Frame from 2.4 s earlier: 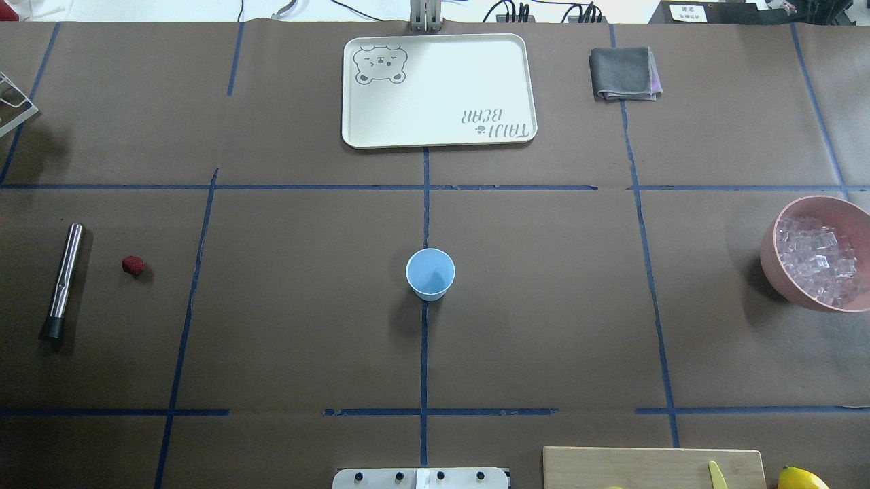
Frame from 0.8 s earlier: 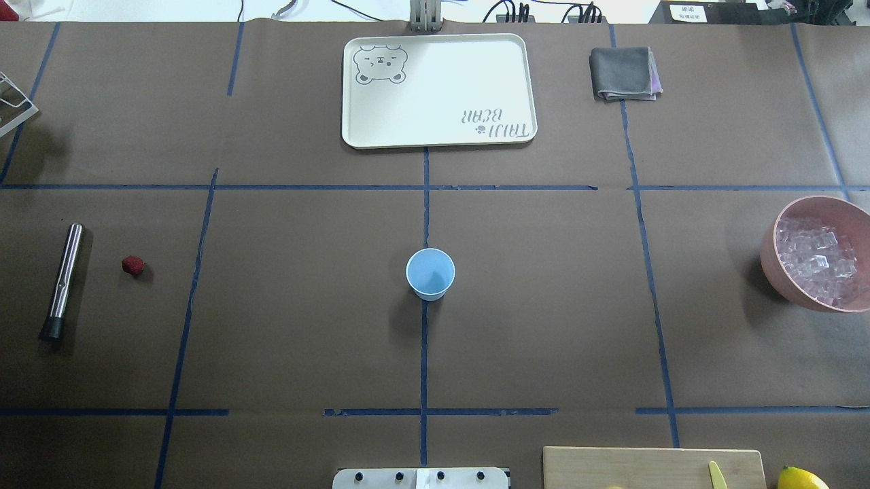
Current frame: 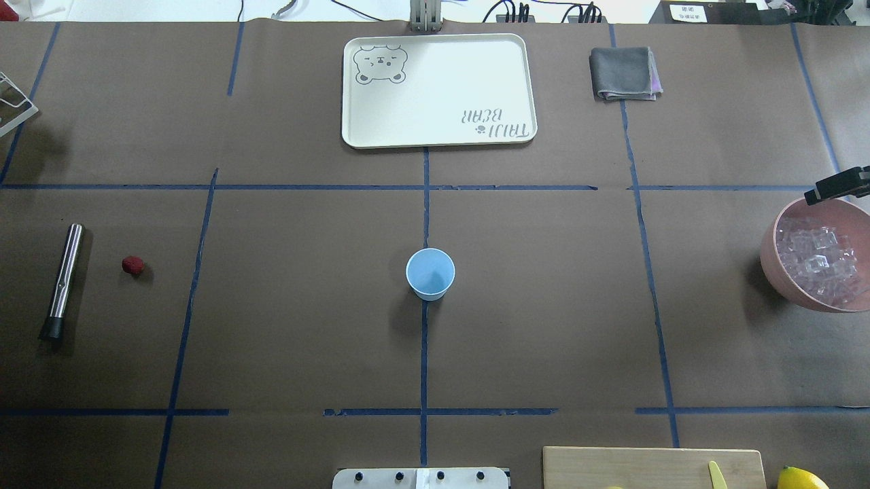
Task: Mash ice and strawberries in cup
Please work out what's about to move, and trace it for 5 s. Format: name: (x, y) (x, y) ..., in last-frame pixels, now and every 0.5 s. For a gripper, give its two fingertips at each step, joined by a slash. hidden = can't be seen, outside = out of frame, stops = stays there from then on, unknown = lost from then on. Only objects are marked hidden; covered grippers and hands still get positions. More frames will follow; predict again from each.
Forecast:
clear ice cube: (817, 244) (817, 244) (817, 244) (817, 244) (817, 244) (819, 243) (813, 216) (752, 186) (594, 215) hidden hidden
robot's right gripper: (806, 208)/(850, 201) (806, 229)/(848, 222) (805, 237)/(844, 228) (805, 240)/(840, 232) (809, 247)/(838, 239) (815, 244)/(825, 241) (818, 219)/(829, 216) (750, 185)/(762, 183) (584, 211)/(597, 210) (457, 262)/(471, 263) (422, 287)/(436, 288)

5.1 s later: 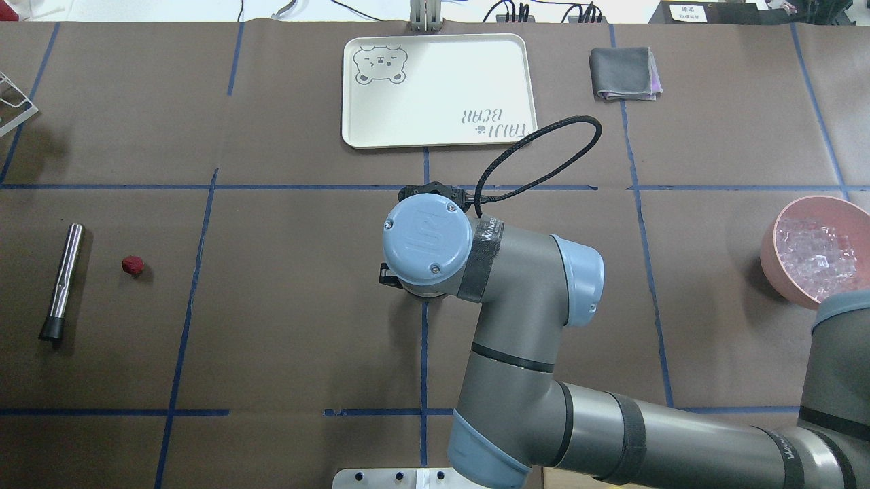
robot's right gripper: (423, 285)/(436, 286) (415, 282)/(441, 284) (407, 273)/(461, 277) (507, 237)/(564, 234) (645, 218)/(700, 204) (727, 228)/(777, 213) (771, 251)/(814, 235) (785, 259)/(824, 245) (795, 264)/(832, 252) stops

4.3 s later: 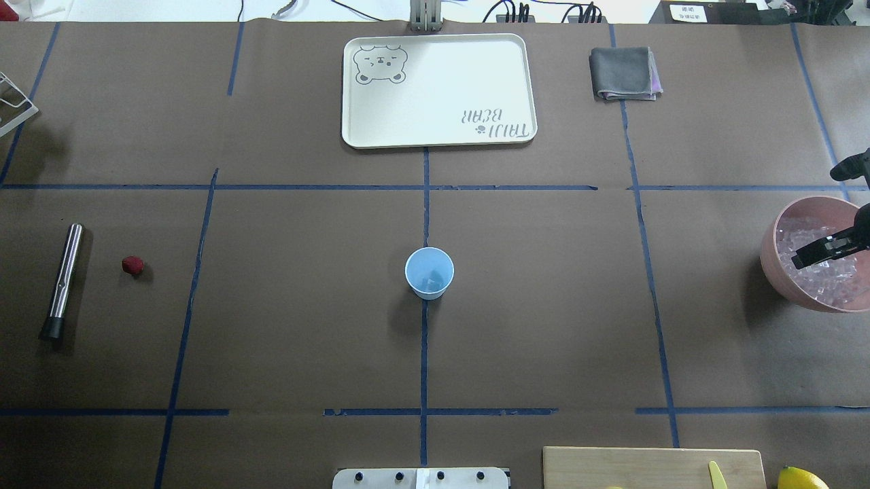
clear ice cube: (806, 268) (806, 268) (806, 268) (806, 268) (805, 266) (783, 233) (694, 195) (527, 214) (431, 254) (426, 270) (427, 274)
robot's right gripper: (795, 264)/(831, 253) (796, 265)/(831, 255) (795, 266)/(828, 257) (798, 265)/(821, 259) (799, 268)/(810, 265) (793, 235)/(805, 233) (690, 185)/(704, 183) (518, 209)/(532, 208) (420, 245)/(433, 246) (418, 267)/(431, 267) (410, 267)/(447, 267)

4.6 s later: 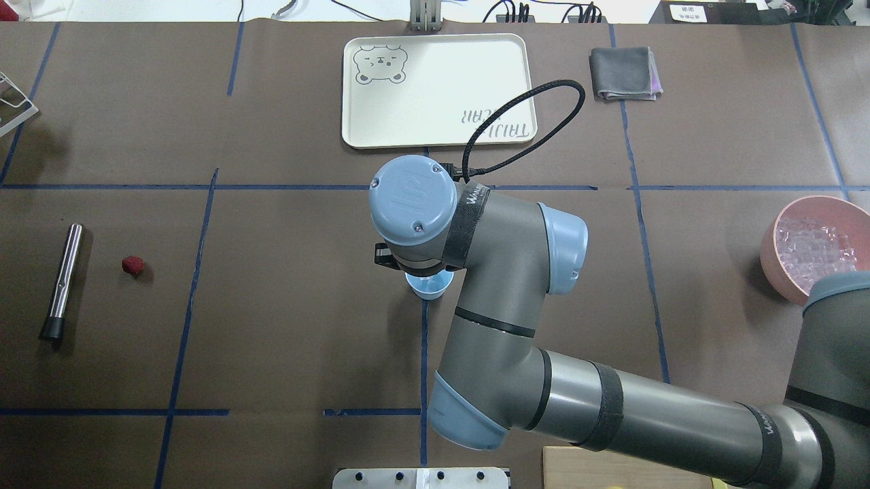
clear ice cube: (841, 268) hidden hidden hidden (841, 268) (841, 268) (841, 268) (839, 267) (837, 267) (834, 265) (794, 244)
robot's right gripper: (419, 267)/(432, 268) (409, 266)/(450, 267) (480, 239)/(538, 235) (664, 205)/(720, 190) (787, 236)/(837, 218) (809, 257)/(854, 243) (814, 261)/(859, 251) (821, 269)/(864, 263) (820, 274)/(858, 269) (830, 272)/(842, 270) (808, 244)/(821, 241)

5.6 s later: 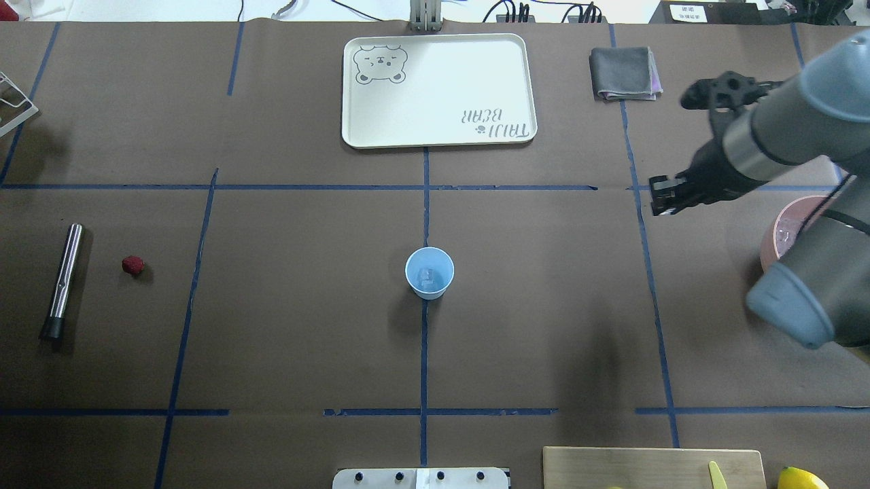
clear ice cube: (659, 208) (555, 236) (452, 264) (429, 272) stops
robot's left gripper: outside outside outside outside outside outside outside outside outside outside outside/(15, 193)
robot's right gripper: (652, 211)/(665, 209) (510, 225)/(524, 225) (417, 259)/(430, 259) (415, 274)/(428, 274) (414, 274)/(437, 274) (401, 262)/(457, 264) (451, 210)/(510, 210) (600, 156)/(656, 144) (776, 159)/(826, 135) outside outside

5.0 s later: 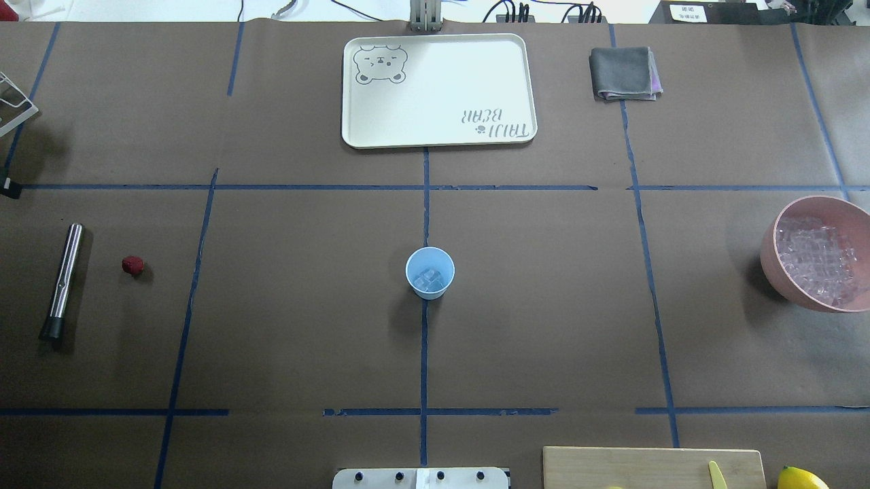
red strawberry: (133, 265) (133, 265) (133, 265) (133, 265) (133, 265) (140, 260) (163, 242) (225, 221) (296, 217) (347, 234) (399, 251)
robot's left gripper: outside/(17, 194) (57, 235)/(110, 234) (93, 244)/(144, 244) (104, 257)/(153, 258) (113, 262)/(148, 262) (125, 262)/(142, 263) (143, 248)/(161, 248) (206, 213)/(226, 212) (328, 209)/(347, 205) (401, 234)/(419, 228) (414, 253)/(431, 248)

